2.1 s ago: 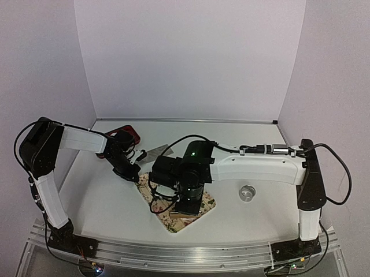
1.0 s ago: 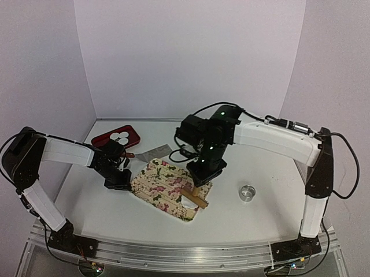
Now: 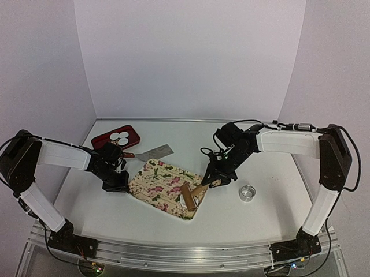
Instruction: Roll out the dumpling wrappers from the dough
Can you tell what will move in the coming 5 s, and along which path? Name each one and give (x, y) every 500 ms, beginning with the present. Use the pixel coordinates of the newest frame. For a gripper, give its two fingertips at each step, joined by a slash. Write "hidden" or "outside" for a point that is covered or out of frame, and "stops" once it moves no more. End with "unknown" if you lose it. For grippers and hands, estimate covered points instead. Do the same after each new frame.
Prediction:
floral tray: (168, 189) (168, 189) (168, 189) (168, 189) (162, 187) (161, 185) (160, 185) (160, 185) (160, 184) (161, 184) (166, 184)
wooden dough roller: (198, 190) (193, 192) (181, 192) (182, 192) (190, 188) (196, 186) (196, 184) (190, 183) (195, 183) (192, 182) (175, 185)
flattened white dough: (188, 201) (184, 201) (174, 200) (175, 200) (177, 196) (182, 193) (182, 192) (177, 192) (180, 191) stops
left gripper: (130, 189)/(129, 192) (130, 189)/(129, 192) (130, 189)/(128, 192) (129, 189)/(128, 192) (124, 189)/(122, 192) (122, 189)/(121, 192) (122, 189)/(121, 192) (122, 188)/(121, 191) (123, 188)/(122, 191) (124, 187)/(123, 191) (128, 185)/(127, 188)
right gripper: (203, 184)/(210, 187) (198, 184)/(206, 188) (186, 185)/(193, 189) (188, 185)/(195, 190) (197, 182)/(203, 187) (202, 180)/(209, 184) (201, 178)/(208, 182) (196, 177)/(203, 182) (201, 177)/(207, 181) (198, 176)/(205, 180) (180, 179)/(187, 183)

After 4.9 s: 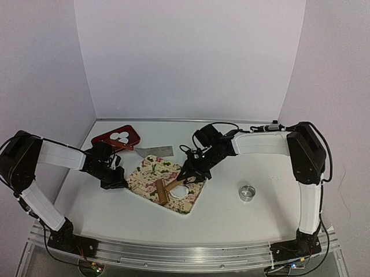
wooden dough roller: (173, 185) (188, 184) (194, 180) (197, 179) (200, 177) (195, 177) (186, 177) (179, 176) (174, 176) (183, 176) (179, 177)
flattened white dough: (179, 192) (189, 190) (191, 187) (191, 186) (190, 186) (186, 186) (176, 186) (170, 186) stops
right gripper: (178, 179)/(185, 183) (193, 177)/(199, 181) (197, 172)/(204, 176) (201, 170)/(208, 174) (205, 169)/(212, 173) (200, 170)/(207, 174) (190, 169)/(197, 173) (182, 168)/(190, 172) (177, 168)/(185, 171) (187, 168)/(195, 171) (184, 169)/(191, 172)

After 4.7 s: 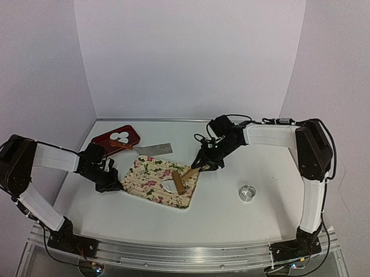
wooden dough roller: (187, 175) (172, 179) (173, 179) (178, 179) (172, 181) (179, 179) (177, 181) (184, 181) (188, 181) stops
flattened white dough: (171, 186) (166, 188) (166, 188) (167, 189) (166, 190) (165, 192) (164, 193) (166, 194) (169, 194) (170, 196) (170, 198)
right gripper: (193, 167)/(199, 171) (176, 170)/(183, 173) (177, 170)/(185, 174) (182, 170)/(189, 174) (176, 173)/(183, 176) (183, 171)/(190, 175) (181, 173)/(189, 176) (190, 173)/(197, 177) (193, 173)/(200, 177) stops

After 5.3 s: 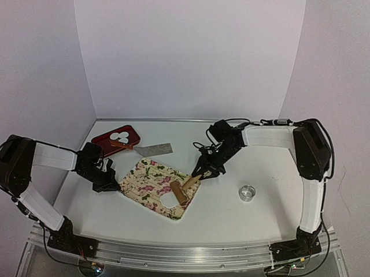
wooden dough roller: (188, 184) (186, 182) (169, 193) (183, 186) (170, 190) (174, 189) (192, 177) (197, 170) (228, 152) (239, 166) (239, 167)
flattened white dough: (170, 200) (171, 197) (171, 200) (171, 200) (169, 200) (174, 198) (176, 194) (179, 190) stops
left gripper: (121, 188)/(120, 190) (120, 187)/(119, 190) (120, 187)/(119, 190) (120, 187)/(119, 190) (120, 187)/(119, 189) (120, 186)/(119, 189) (121, 187)/(120, 190) (121, 187)/(120, 190) (120, 188)/(113, 193) (118, 163)/(108, 173) (120, 153)/(107, 164)
right gripper: (193, 175)/(199, 179) (190, 174)/(197, 178) (173, 184)/(180, 187) (186, 177)/(193, 181) (174, 181)/(181, 185) (178, 180)/(185, 184) (197, 168)/(204, 172) (200, 162)/(208, 165) (231, 142)/(239, 146) (243, 157)/(250, 161) (244, 159)/(251, 164)

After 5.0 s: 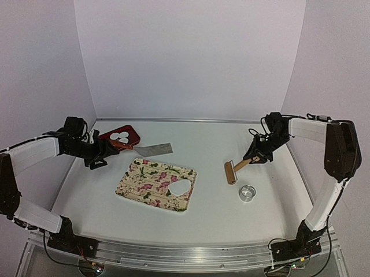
metal ring cutter: (247, 193) (247, 193) (247, 193) (247, 193) (247, 193) (240, 187) (196, 185) (181, 186) (179, 186) stops
left gripper: (120, 152)/(108, 164) (117, 162)/(104, 172) (118, 164)/(104, 174) (122, 168)/(108, 176) (123, 168)/(109, 176) (127, 172)/(113, 179) (148, 166)/(134, 174) (160, 169)/(147, 177) (167, 174)/(155, 181) (170, 177)/(161, 183) (172, 181)/(166, 184)
right gripper: (244, 159)/(250, 163) (245, 164)/(257, 170) (254, 168)/(269, 174) (256, 188)/(266, 192) (253, 191)/(256, 193) (247, 186)/(249, 187) (202, 184)/(205, 186) (187, 184)/(189, 185) (185, 184)/(187, 185) stops

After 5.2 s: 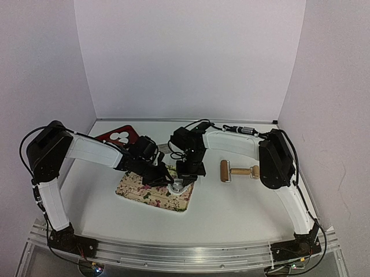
left gripper: (173, 182)/(168, 185) (175, 182)/(170, 185) (176, 181)/(173, 184) (177, 181)/(175, 183) (177, 181)/(175, 183) (178, 181)/(175, 183) (177, 178)/(174, 180) (174, 176)/(170, 179) (173, 184)/(168, 186) (174, 184)/(170, 186) (174, 184)/(172, 185)

